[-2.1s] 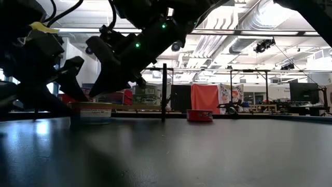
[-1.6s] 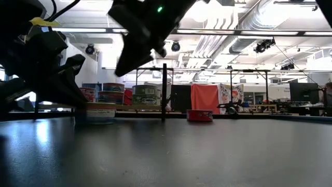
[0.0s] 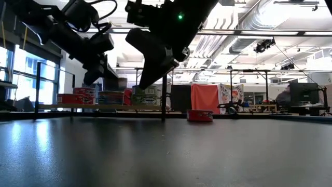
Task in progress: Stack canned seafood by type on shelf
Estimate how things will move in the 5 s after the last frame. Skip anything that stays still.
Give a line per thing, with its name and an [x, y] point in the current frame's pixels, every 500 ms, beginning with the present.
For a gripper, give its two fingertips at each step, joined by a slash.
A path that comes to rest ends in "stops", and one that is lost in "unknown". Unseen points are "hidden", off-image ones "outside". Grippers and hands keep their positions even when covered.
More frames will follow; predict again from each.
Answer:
red tuna can: [200, 116] [200, 116] [200, 116] [198, 116] [192, 116] [187, 117] [187, 117] [131, 117] [114, 116] [98, 116] [91, 113]
left gripper: [114, 85]/[119, 79] [113, 85]/[118, 81] [119, 56]/[120, 54] [121, 46]/[123, 42] [114, 45]/[118, 41] [93, 28]/[96, 23] [81, 50]/[86, 47] [88, 59]/[94, 55] [89, 75]/[96, 69] [90, 90]/[97, 83] [90, 100]/[96, 93]
right gripper: [140, 89]/[142, 90] [171, 72]/[174, 73] [216, 79]/[218, 79] [201, 100]/[204, 101] [182, 109]/[185, 110] [113, 108]/[117, 109] [191, 97]/[194, 98] [134, 108]/[138, 109] [138, 99]/[141, 100] [141, 90]/[144, 91] [140, 87]/[143, 89]

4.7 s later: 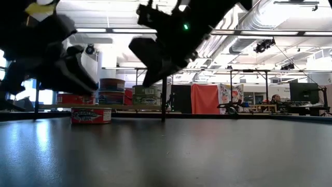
red tuna can: [91, 115] [90, 112] [90, 109] [84, 98] [75, 81] [75, 78] [77, 89] [80, 92] [84, 94] [87, 96] [87, 96]
left gripper: [91, 96]/[98, 89] [90, 102]/[95, 95] [90, 109]/[93, 102] [84, 105]/[87, 98] [77, 86]/[82, 80] [80, 78]/[84, 74] [85, 89]/[86, 85] [85, 86]/[87, 83] [85, 83]/[87, 81] [82, 83]/[85, 81] [71, 88]/[79, 83]
right gripper: [143, 86]/[146, 88] [137, 88]/[140, 90] [132, 90]/[135, 92] [129, 91]/[132, 94] [129, 92]/[131, 94] stops

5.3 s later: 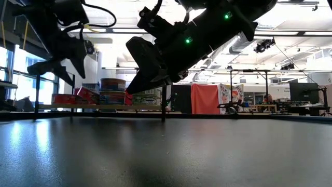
red tuna can: [87, 96] [88, 96] [88, 96] [87, 99] [87, 100] [87, 100] [87, 100] [82, 103] [68, 111] [62, 114] [63, 115]
left gripper: [73, 86]/[85, 79] [79, 91]/[92, 83] [81, 98]/[94, 91] [82, 99]/[93, 93] [85, 97]/[93, 93] [86, 96]/[92, 93] [88, 96]/[92, 94] [83, 95]/[87, 94] [72, 94]/[75, 92] [72, 100]/[75, 98] [74, 102]/[77, 101]

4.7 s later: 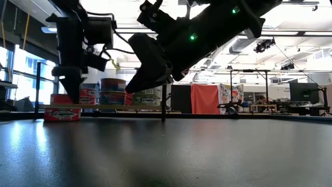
red tuna can: [62, 114] [64, 115] [66, 115] [66, 115] [66, 115] [80, 115] [79, 113] [78, 111] [79, 110] [82, 109] [95, 108]
left gripper: [76, 104]/[78, 103] [72, 102]/[76, 100] [69, 99]/[73, 98] [67, 105]/[72, 100] [65, 115]/[72, 105] [78, 115]/[80, 109] [73, 108]/[75, 104] [71, 103]/[73, 100] [73, 102]/[75, 99] [75, 100]/[78, 97] [73, 98]/[77, 93]
right gripper: [125, 91]/[128, 93] [125, 91]/[128, 93] [125, 90]/[128, 93] [125, 90]/[128, 92] [125, 90]/[128, 92] [125, 89]/[127, 91] [124, 89]/[127, 91] [117, 91]/[121, 89] [98, 101]/[102, 89] [88, 118]/[88, 97] [96, 115]/[100, 96]

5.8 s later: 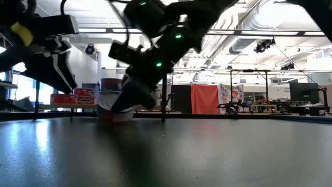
red tuna can: [116, 108] [126, 116] [137, 117] [144, 111] [144, 105] [139, 104] [134, 104] [130, 103] [126, 103] [87, 73] [72, 75]
left gripper: [70, 94]/[76, 87] [99, 108]/[112, 94] [126, 117]/[131, 109] [137, 103]/[141, 100] [140, 95]/[143, 92] [133, 93]/[138, 88] [123, 92]/[131, 84] [117, 95]/[129, 84] [117, 97]/[126, 87] [84, 74]/[88, 66] [73, 78]/[76, 70]
right gripper: [110, 112]/[119, 95] [137, 97]/[135, 94] [167, 96]/[163, 92] [160, 95]/[153, 87] [156, 113]/[156, 91] [148, 115]/[152, 92] [139, 111]/[145, 92] [133, 109]/[141, 92] [133, 110]/[141, 93] [156, 92]/[155, 86] [162, 86]/[159, 83]

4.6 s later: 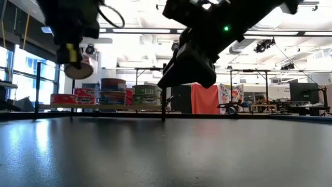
red tuna can: [79, 68] [71, 77] [64, 85] [64, 87] stops
left gripper: [78, 69]/[81, 61] [72, 80]/[75, 72] [68, 89]/[70, 81] [68, 90]/[71, 84] [75, 83]/[77, 80] [89, 66]/[89, 59] [103, 49]/[101, 39] [110, 41]/[106, 28] [111, 40]/[107, 26] [103, 38]/[98, 24] [95, 38]/[87, 24]
right gripper: [161, 88]/[158, 85] [162, 86]/[159, 83] [163, 85]/[160, 81] [162, 84]/[160, 81] [168, 84]/[166, 81] [200, 79]/[200, 74] [231, 74]/[233, 67] [252, 66]/[256, 58] [266, 56]/[272, 48] [272, 53]/[278, 45] [271, 54]/[278, 45]

